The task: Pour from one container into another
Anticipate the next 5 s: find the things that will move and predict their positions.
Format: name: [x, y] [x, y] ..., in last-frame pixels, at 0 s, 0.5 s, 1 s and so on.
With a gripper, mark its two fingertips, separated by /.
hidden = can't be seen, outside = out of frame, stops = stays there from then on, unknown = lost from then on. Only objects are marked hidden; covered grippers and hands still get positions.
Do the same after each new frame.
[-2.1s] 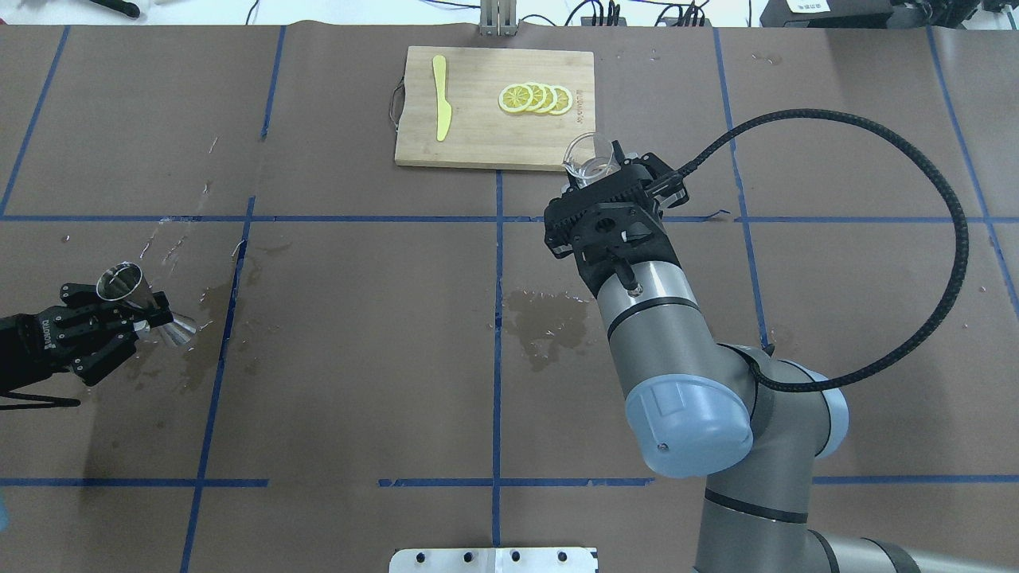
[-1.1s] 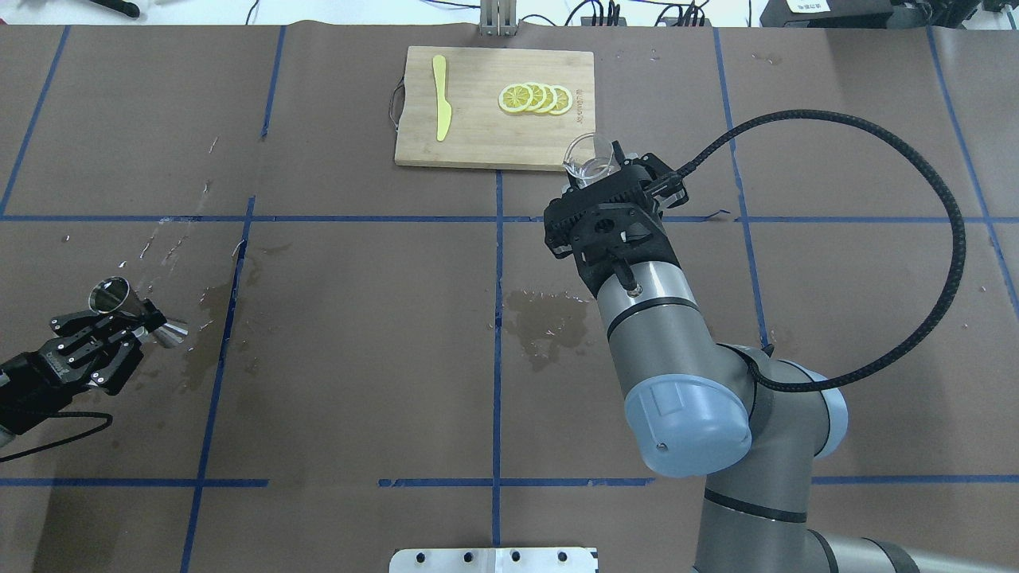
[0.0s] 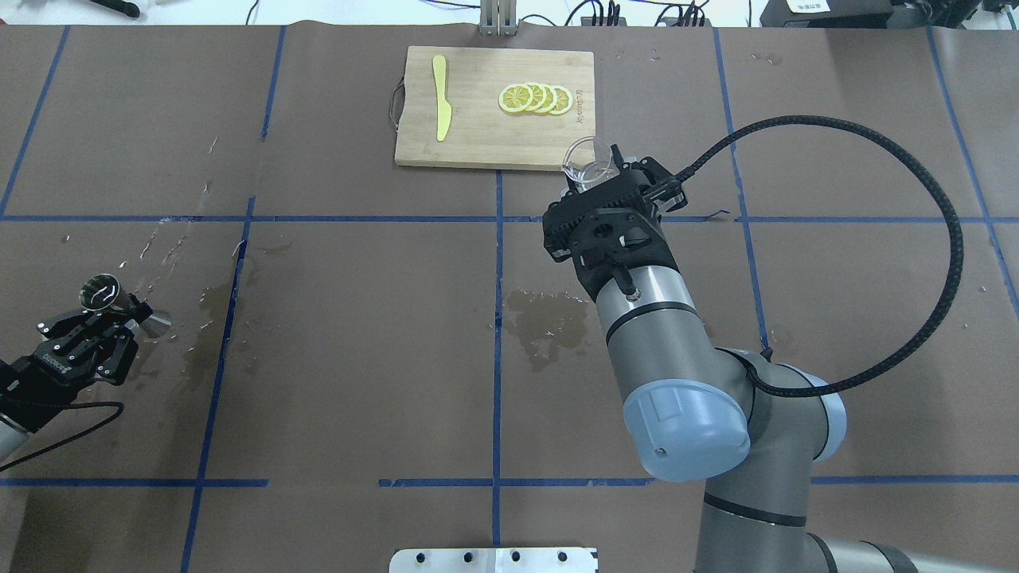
steel jigger: [126, 307] [143, 320] [161, 330] [169, 335] [174, 340] stops
robot's left gripper: [138, 299]/[149, 306] [156, 313]/[166, 320] [175, 322]/[185, 329] [184, 329]/[194, 336] [188, 333]/[198, 340] stops

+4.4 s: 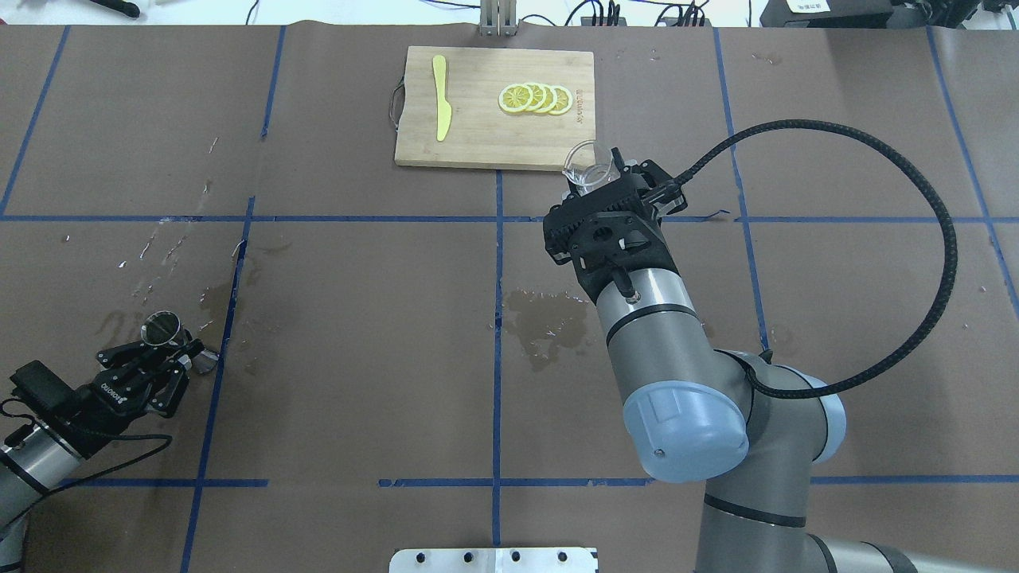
robot's left gripper: [192, 336]/[202, 343] [193, 336]/[203, 343] [193, 336]/[202, 343] [192, 337]/[201, 344] [189, 337]/[200, 345] [179, 333]/[203, 352] [167, 330]/[203, 357] [155, 319]/[197, 352] [147, 305]/[190, 337] [132, 273]/[175, 317] [75, 197]/[115, 250]

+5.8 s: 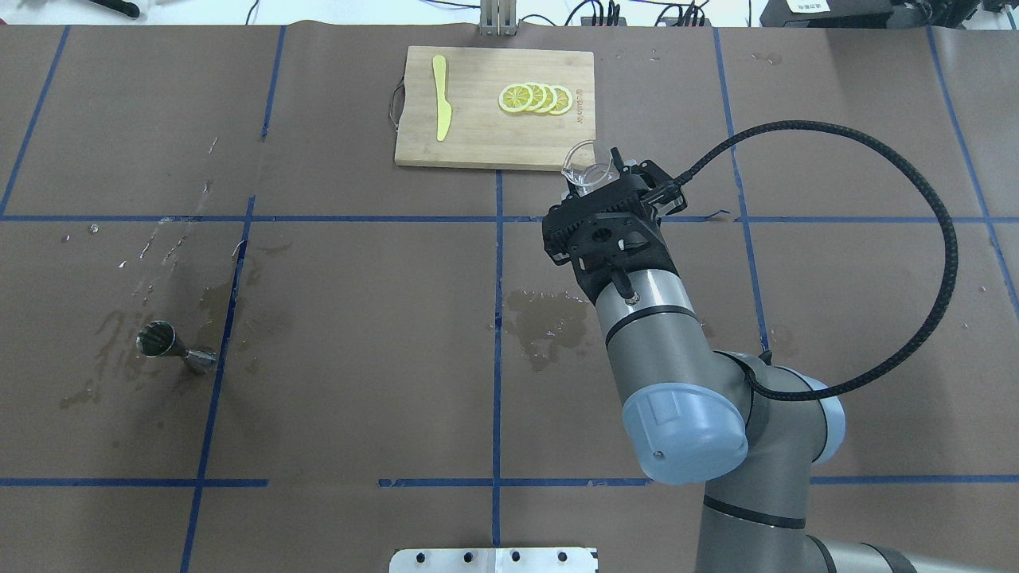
clear glass cup: [588, 167] [586, 168] [586, 168] [586, 166] [601, 170] [668, 195] [725, 232] [771, 273] [789, 306] [791, 328] [788, 333]
robot's right gripper: [571, 168]/[611, 148] [571, 169]/[610, 149] [569, 168]/[609, 148] [567, 167]/[607, 147] [576, 165]/[617, 149] [638, 186]/[679, 175] [720, 221]/[758, 215] [759, 257]/[793, 253] [764, 292]/[796, 291] [764, 315]/[796, 313] [761, 321]/[792, 318]

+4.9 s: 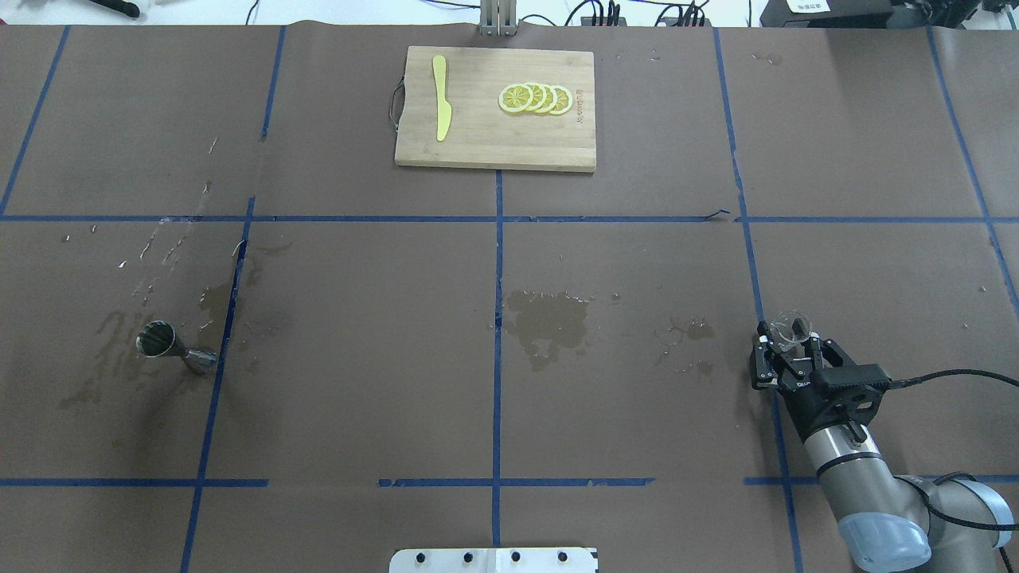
robot's right gripper: [761, 320]/[792, 318] [750, 327]/[805, 323] [748, 321]/[807, 317] [748, 307]/[811, 300] [763, 264]/[828, 256] [816, 215]/[881, 202] [976, 192]/outside outside outside outside outside

